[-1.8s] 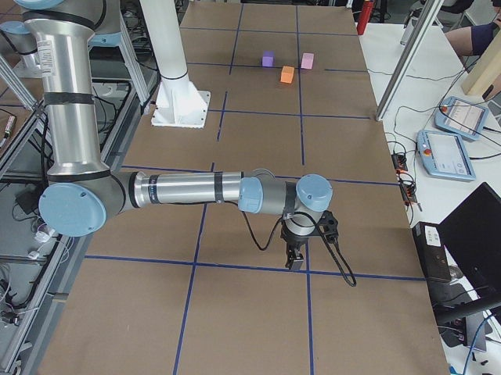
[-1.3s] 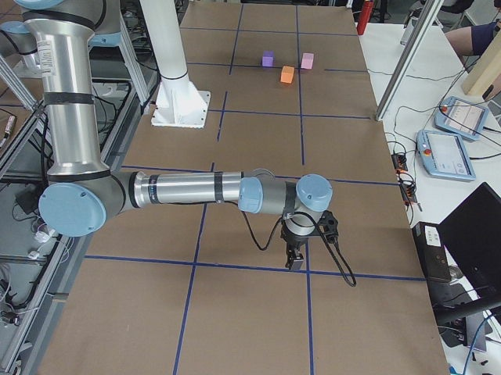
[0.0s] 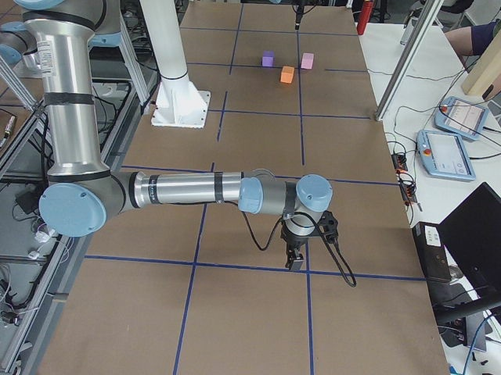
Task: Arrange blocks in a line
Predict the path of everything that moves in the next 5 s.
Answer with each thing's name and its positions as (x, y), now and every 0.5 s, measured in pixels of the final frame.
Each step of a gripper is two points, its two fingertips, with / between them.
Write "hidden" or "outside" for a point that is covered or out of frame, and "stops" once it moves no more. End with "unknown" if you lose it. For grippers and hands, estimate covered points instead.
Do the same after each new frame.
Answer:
orange block: (287, 75) (287, 75) (287, 75) (287, 75) (287, 75) (287, 75) (287, 75) (288, 74) (291, 72) (290, 60) (288, 50)
left gripper: (297, 30)/(297, 25) (290, 48)/(292, 42) (288, 59)/(289, 54) (285, 69)/(287, 64) (285, 72)/(287, 67) (285, 75)/(287, 69) (285, 77)/(288, 71) (286, 77)/(289, 72) (289, 75)/(291, 70) (287, 63)/(290, 58) (286, 53)/(288, 48)

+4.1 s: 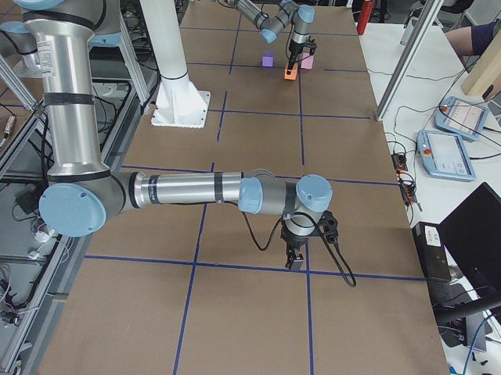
orange block: (291, 72) (289, 58) (288, 50) (289, 54) (289, 56) (289, 57) stops
left gripper: (289, 74)/(291, 70) (287, 61)/(289, 57) (286, 53)/(288, 49) (287, 56)/(289, 51) stops

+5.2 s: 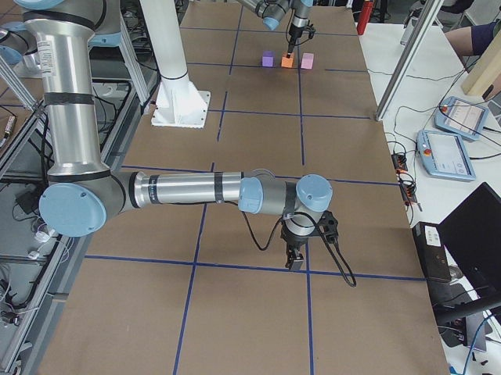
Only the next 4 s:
left gripper: (288, 58)/(290, 52) (289, 42)/(290, 37) (289, 27)/(290, 22) (290, 11)/(290, 7) outside outside outside outside outside

